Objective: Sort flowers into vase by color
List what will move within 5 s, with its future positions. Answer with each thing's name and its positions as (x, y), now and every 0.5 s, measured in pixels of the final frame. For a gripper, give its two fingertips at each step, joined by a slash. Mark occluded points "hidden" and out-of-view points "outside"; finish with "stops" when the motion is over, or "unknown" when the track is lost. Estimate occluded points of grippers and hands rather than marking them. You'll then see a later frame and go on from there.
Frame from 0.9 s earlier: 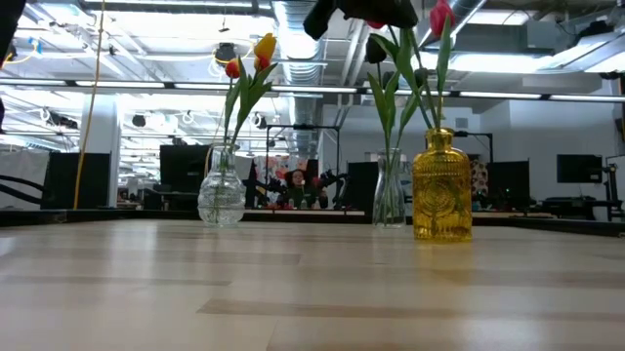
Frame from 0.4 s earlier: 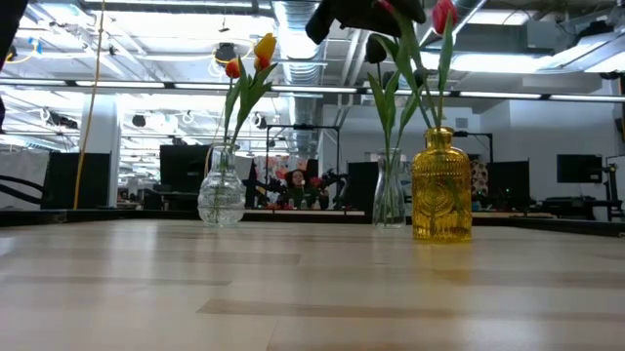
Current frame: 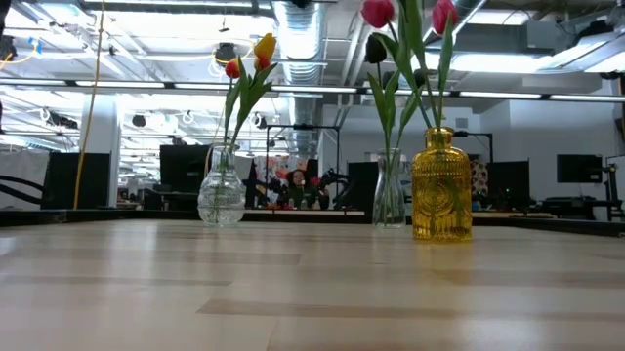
robot's left gripper: outside outside outside outside (215, 27)/(215, 26) (174, 64)/(174, 63) (166, 82)/(166, 82) (166, 78)/(166, 78) (170, 99)/(170, 99) stops
robot's right gripper: outside outside (459, 23)/(459, 23) (480, 54)/(480, 54) (496, 76)/(496, 77) (492, 107)/(492, 107) (492, 104)/(492, 104) (490, 96)/(490, 96) stops

